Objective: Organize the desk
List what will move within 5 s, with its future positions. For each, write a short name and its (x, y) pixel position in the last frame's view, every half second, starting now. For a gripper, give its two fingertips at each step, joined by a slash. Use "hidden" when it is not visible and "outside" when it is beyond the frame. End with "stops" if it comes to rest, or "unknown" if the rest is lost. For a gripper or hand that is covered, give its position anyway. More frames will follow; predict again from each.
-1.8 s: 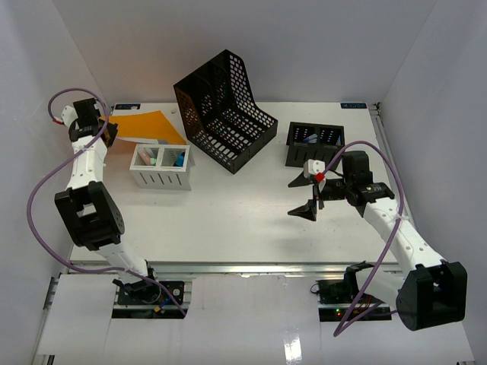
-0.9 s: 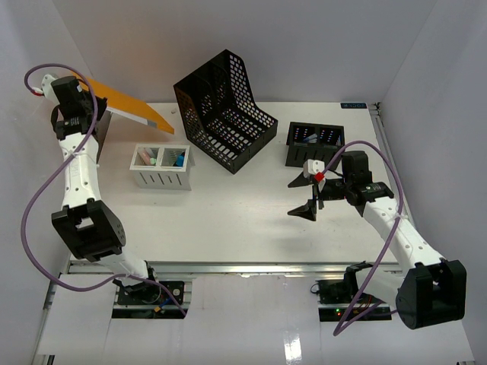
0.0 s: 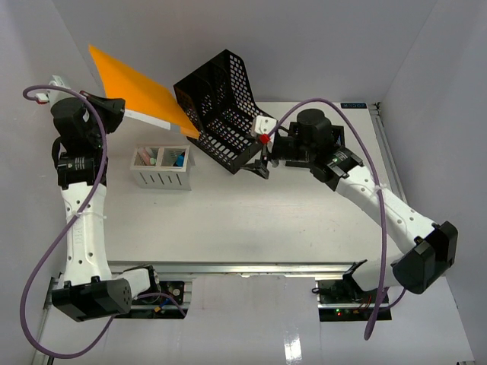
orange folder: (144, 97) (149, 108) (154, 119) (162, 130) (190, 141) (224, 142) (248, 127) (249, 112) (243, 118) (241, 121) (241, 126)
robot's left gripper: (121, 99)/(121, 99) (138, 116)/(138, 116) (148, 124)/(148, 124) (151, 128)/(151, 128) (157, 128)/(167, 113) (155, 102)/(169, 96) (177, 136)/(188, 139) (186, 135)/(196, 140) (205, 133)/(214, 144) (196, 129)/(210, 142) (203, 131)/(213, 147)
robot's right gripper: (239, 166)/(244, 137) (179, 170)/(186, 141) (170, 152)/(183, 127) (175, 149)/(176, 145) (188, 148)/(190, 144) (233, 144)/(235, 140) (270, 126)/(272, 123) (273, 112)/(275, 109) (270, 118)/(271, 115) (273, 120)/(273, 118) (273, 126)/(273, 123)

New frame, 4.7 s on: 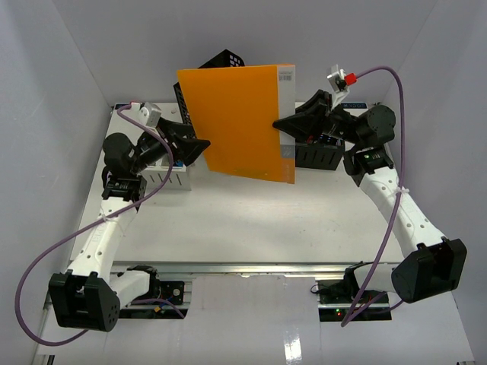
orange folder: (241, 122) (240, 128) (240, 138) (243, 148) (243, 147) (241, 145) (241, 146) (242, 140) (242, 110) (236, 98) (226, 98)
robot's left gripper: (194, 127)/(209, 141) (207, 135)/(213, 149) (213, 151)/(213, 151) (213, 158)/(213, 158) (213, 158)/(213, 158) (215, 157)/(215, 157) (214, 154)/(215, 156) (207, 138)/(216, 155) (161, 114)/(187, 127) (154, 141)/(180, 149) (155, 154)/(179, 161)
robot's right gripper: (273, 121)/(274, 118) (273, 127)/(273, 124) (272, 136)/(273, 129) (273, 158)/(270, 145) (271, 147)/(271, 137) (270, 144)/(270, 139) (270, 144)/(270, 141) (269, 144)/(269, 141) (269, 114)/(270, 112) (263, 90)/(264, 88) (244, 91)/(245, 90)

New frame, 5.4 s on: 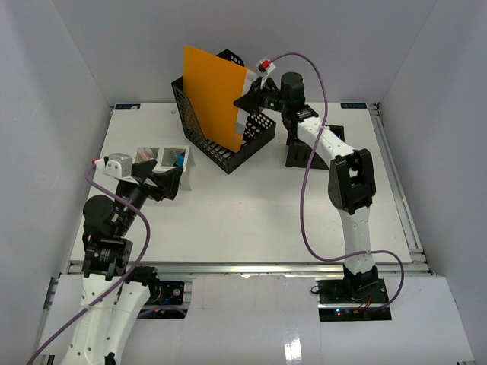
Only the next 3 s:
orange folder: (217, 97) (218, 109) stops
robot's left gripper: (156, 159)/(180, 165) (159, 165)/(183, 170) (165, 176)/(186, 176) (174, 180)/(194, 183) (175, 184)/(195, 190) stops
robot's right gripper: (235, 102)/(236, 101) (232, 120)/(245, 105) (263, 139)/(279, 119) (293, 180)/(311, 163) (313, 177)/(338, 168) (323, 178)/(350, 170) (325, 178)/(352, 171)

